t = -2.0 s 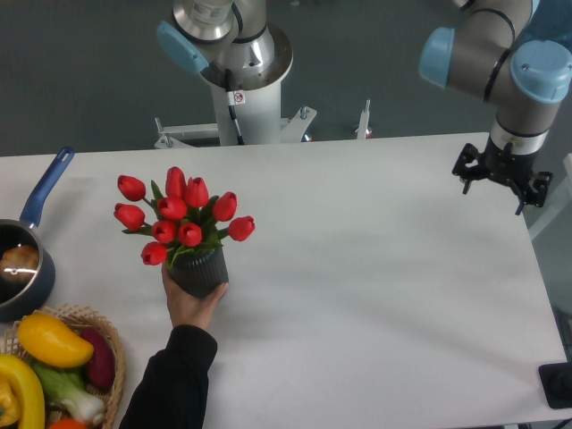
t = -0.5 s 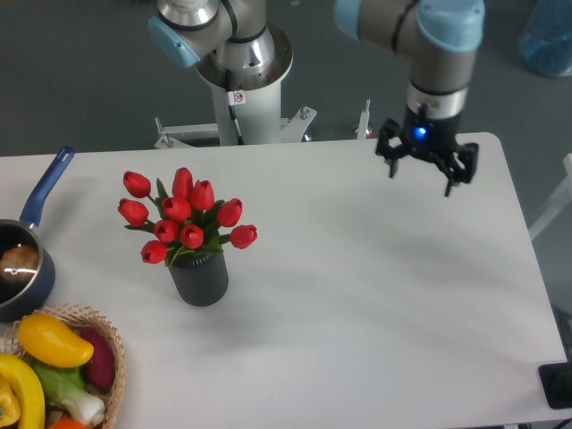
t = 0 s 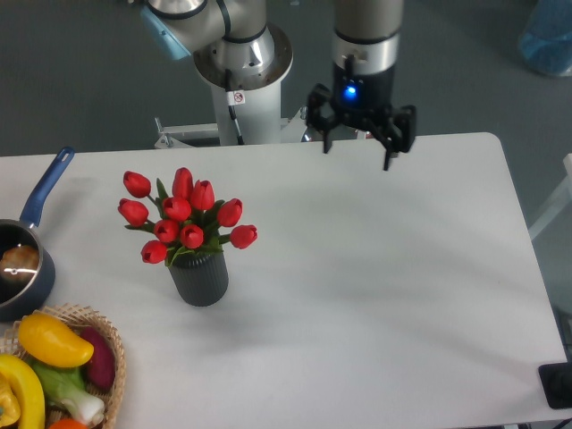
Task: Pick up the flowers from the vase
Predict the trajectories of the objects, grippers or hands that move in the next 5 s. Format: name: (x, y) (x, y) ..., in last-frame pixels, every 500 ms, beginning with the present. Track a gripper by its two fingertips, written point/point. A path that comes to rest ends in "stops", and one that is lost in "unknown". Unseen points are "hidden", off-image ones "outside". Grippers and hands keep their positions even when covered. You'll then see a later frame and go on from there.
gripper: (383, 164)/(328, 149) (323, 165)/(263, 151) (260, 180)/(201, 163) (227, 207)/(167, 186) (207, 212)/(150, 189) (208, 220)/(153, 197) (204, 223)/(159, 204) (200, 223)/(164, 208) (202, 218)/(165, 203) (196, 217)/(170, 207) (192, 216)/(176, 209)

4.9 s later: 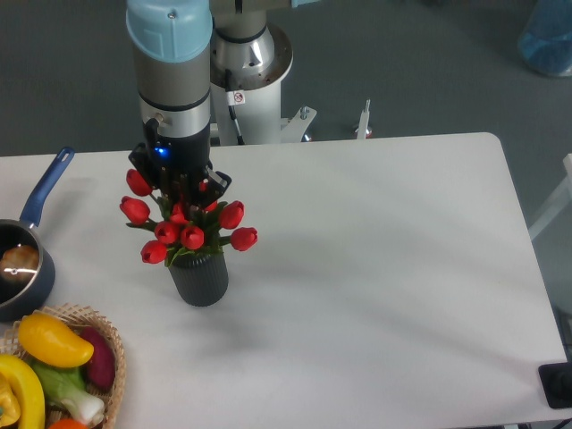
red tulip bouquet: (188, 222) (194, 220) (200, 219) (200, 215) (206, 201) (209, 175) (195, 146) (185, 125) (193, 111) (214, 101) (261, 107)
gripper: (192, 216)/(176, 210) (196, 211)/(187, 208) (199, 207)/(198, 207) (199, 203)/(198, 203) (203, 190)/(201, 189) (209, 156)/(207, 156) (190, 125)/(189, 125) (178, 99)/(177, 99) (190, 90)/(189, 89) (213, 75)/(212, 75) (248, 77)/(248, 77)

